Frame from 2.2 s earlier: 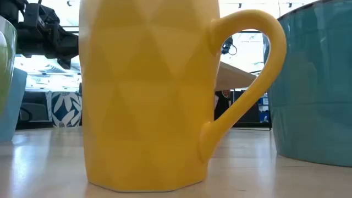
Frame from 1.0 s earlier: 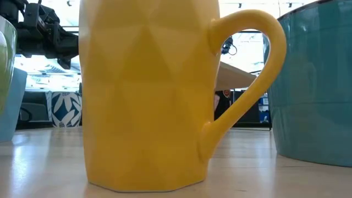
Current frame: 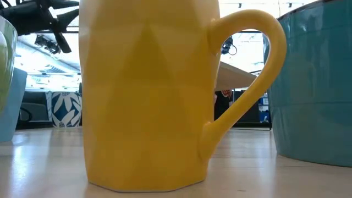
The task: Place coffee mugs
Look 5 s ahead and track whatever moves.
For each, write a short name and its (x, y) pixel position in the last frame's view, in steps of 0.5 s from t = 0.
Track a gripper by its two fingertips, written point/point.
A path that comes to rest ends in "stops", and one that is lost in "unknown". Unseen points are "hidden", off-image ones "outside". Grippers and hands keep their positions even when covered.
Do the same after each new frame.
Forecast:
left gripper: (88, 9)/(84, 3) (79, 2)/(73, 0) outside outside outside outside outside outside outside outside outside
right gripper: outside outside (272, 8)/(271, 13) (256, 2)/(256, 7) (247, 0)/(247, 3) (258, 2)/(257, 12) (277, 10)/(272, 18) (295, 19)/(286, 24) (304, 27)/(293, 31) (307, 36)/(295, 40) (310, 45)/(297, 48)

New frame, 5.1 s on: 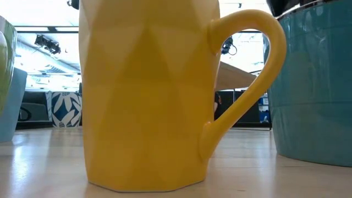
dark green speckled mug: hidden hidden hidden hidden hidden hidden (250, 33) (236, 45) (231, 49) (229, 51) (230, 53)
right gripper: (311, 47)/(297, 50) (313, 56)/(301, 58) (316, 60)/(309, 60) (315, 50)/(310, 50) (307, 32)/(303, 33) (282, 22)/(278, 23) (256, 21)/(253, 22) (239, 32)/(236, 33) (237, 43)/(232, 40) (242, 52)/(231, 45) (245, 45)/(231, 38)

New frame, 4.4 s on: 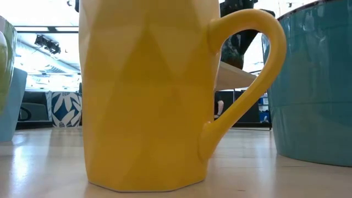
right gripper: (241, 53)/(231, 46) (245, 46)/(231, 40) (251, 35)/(240, 32) (257, 23)/(250, 23) (246, 38)/(240, 30) (238, 49)/(231, 37) (232, 52)/(227, 42) (227, 55)/(222, 47) (223, 57)/(219, 50) stops

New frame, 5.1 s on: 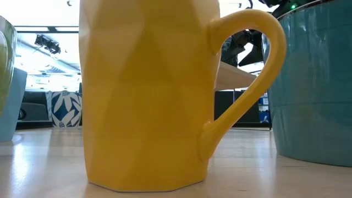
right gripper: (222, 57)/(218, 50) (222, 57)/(218, 50) (222, 57)/(217, 50) (221, 57)/(217, 50) (220, 58)/(216, 50) (221, 58)/(217, 51) (219, 59)/(214, 52) (218, 59)/(213, 52) (220, 61)/(216, 53) (233, 46)/(227, 32) (248, 36)/(244, 11)

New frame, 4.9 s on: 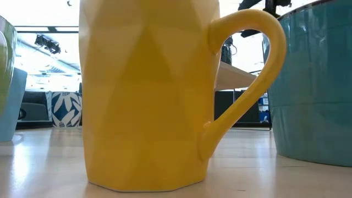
teal mug with white handle: (322, 84) (322, 84) (322, 84) (322, 84) (323, 83) (325, 81) (291, 36) (257, 25) (247, 29) (244, 36) (257, 42)
right gripper: (241, 35)/(238, 9) (274, 38)/(266, 20) (306, 40)/(294, 31) (338, 43)/(322, 41) (338, 43)/(328, 43) (341, 35)/(333, 35) (301, 1)/(297, 2) (267, 0)/(263, 0) (255, 8)/(251, 8) (251, 19)/(247, 18) (263, 28)/(259, 27)

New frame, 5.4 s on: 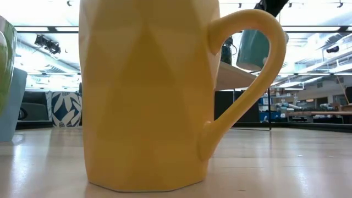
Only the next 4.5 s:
teal mug with white handle: (257, 43) (258, 50) (251, 51) (252, 53) (250, 54) (251, 55) (249, 55) stops
right gripper: (265, 29)/(261, 28) (266, 36)/(262, 35) (259, 38)/(255, 37) (260, 42)/(256, 40) (261, 43)/(257, 41) (255, 42)/(254, 40) (244, 41)/(250, 37) (238, 37)/(249, 34) (238, 31)/(249, 29) (238, 25)/(249, 25)

